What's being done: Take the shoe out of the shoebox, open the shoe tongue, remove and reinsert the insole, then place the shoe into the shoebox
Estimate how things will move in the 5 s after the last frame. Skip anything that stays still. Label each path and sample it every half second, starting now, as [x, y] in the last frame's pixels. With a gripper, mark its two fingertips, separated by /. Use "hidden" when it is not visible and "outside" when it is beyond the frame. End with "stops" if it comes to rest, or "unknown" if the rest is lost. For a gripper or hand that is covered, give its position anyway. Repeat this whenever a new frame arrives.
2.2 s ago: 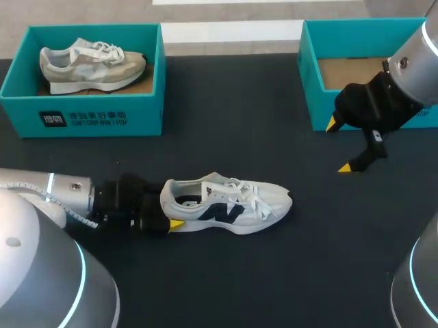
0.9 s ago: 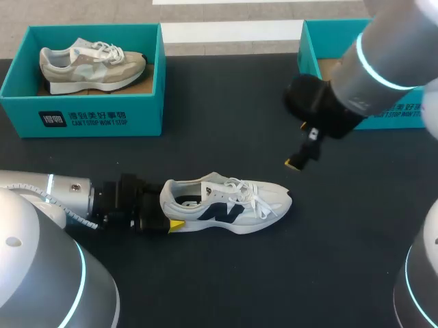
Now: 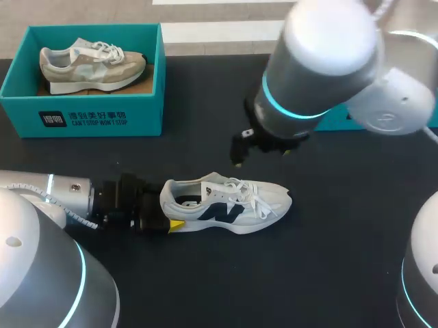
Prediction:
robot's right gripper: [241, 164]/[279, 153] [212, 187]/[252, 184] [197, 188]/[235, 183] [190, 196]/[226, 190] [208, 201]/[239, 191] [231, 190]/[237, 187] [245, 188]/[246, 188] [275, 183]/[276, 183] [281, 193]/[283, 192] [266, 185]/[292, 177] [222, 149]/[258, 142]

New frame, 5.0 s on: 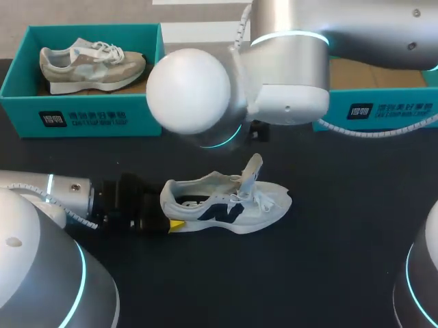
robot's right gripper: [222, 149]/[258, 142] [196, 153]/[204, 149] [193, 161]/[193, 161] [197, 165]/[197, 165] [204, 189]/[204, 189] [207, 199]/[207, 199] [213, 204]/[215, 197] [211, 206]/[212, 205] [216, 206]/[216, 206] [220, 186]/[220, 186] [211, 199]/[211, 199]

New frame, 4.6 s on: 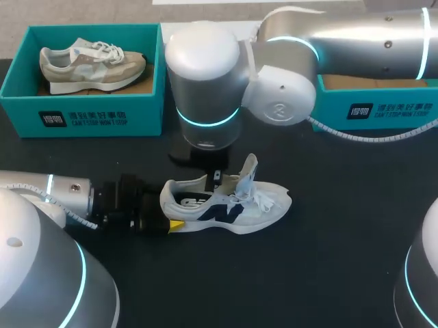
black insole: [225, 206] [225, 206] [225, 205] [225, 206] [227, 204] [221, 194] [208, 184] [194, 187] stops
robot's right gripper: [218, 186]/[218, 186] [212, 202]/[212, 202] [214, 206]/[215, 190] [212, 209]/[213, 202] [219, 209]/[219, 209] [224, 183]/[224, 183] [202, 176]/[202, 176] [184, 177]/[184, 177] [187, 181]/[186, 165] [192, 185]/[190, 161] [183, 179]/[182, 160]

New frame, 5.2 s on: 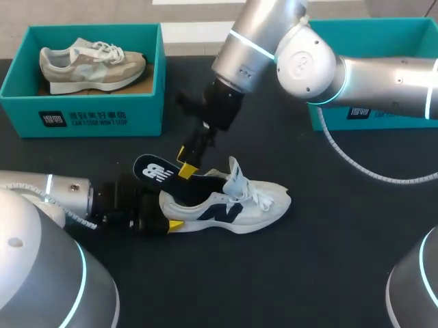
black insole: [193, 187] [193, 187] [192, 187] [178, 157] [170, 129] [178, 116] [196, 97] [214, 79] [227, 70] [240, 67] [257, 79]
robot's right gripper: [183, 180]/[181, 165] [178, 182]/[177, 177] [173, 184]/[173, 184] [160, 151]/[160, 151] [153, 109]/[153, 109] [156, 112]/[156, 111] [171, 73]/[171, 73] [200, 51]/[200, 51] [220, 47]/[220, 47] [228, 40]/[228, 40] [251, 49]/[251, 49]

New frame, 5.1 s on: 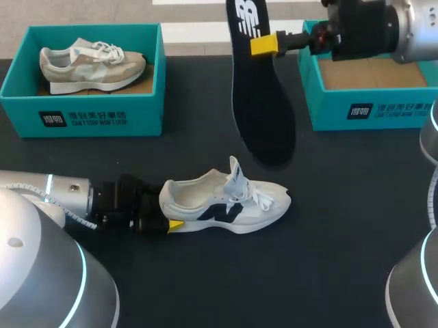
black insole: [261, 82] [257, 103] [259, 121] stops
robot's left gripper: [180, 199]/[183, 225] [180, 199]/[183, 225] [180, 199]/[183, 225] [180, 199]/[183, 225] [180, 199]/[183, 225] [173, 196]/[175, 225] [166, 192]/[169, 221] [167, 189]/[168, 221] [173, 180]/[171, 212] [173, 181]/[170, 214] [176, 178]/[174, 210]
robot's right gripper: [251, 52]/[251, 52] [244, 74]/[244, 74] [249, 94]/[249, 94] stops

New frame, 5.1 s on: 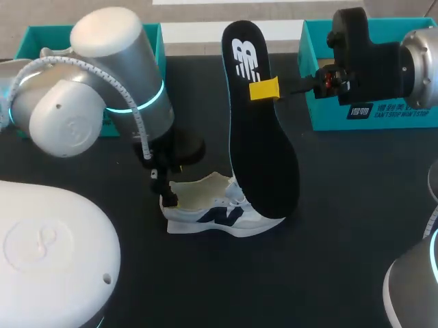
white sneaker with black logo: [224, 206] [224, 206] [224, 206] [224, 206] [218, 200] [211, 196] [210, 195] [219, 198] [228, 202] [231, 210] [231, 210]
robot's left gripper: [177, 177]/[176, 208] [191, 166]/[191, 197] [208, 175]/[210, 196] [219, 190]/[219, 198] [214, 190]/[214, 192] [210, 183]/[209, 184] [207, 184]/[206, 184] [226, 185]/[224, 184] [236, 194]/[234, 194] [237, 205]/[234, 205] [256, 182]/[228, 183]

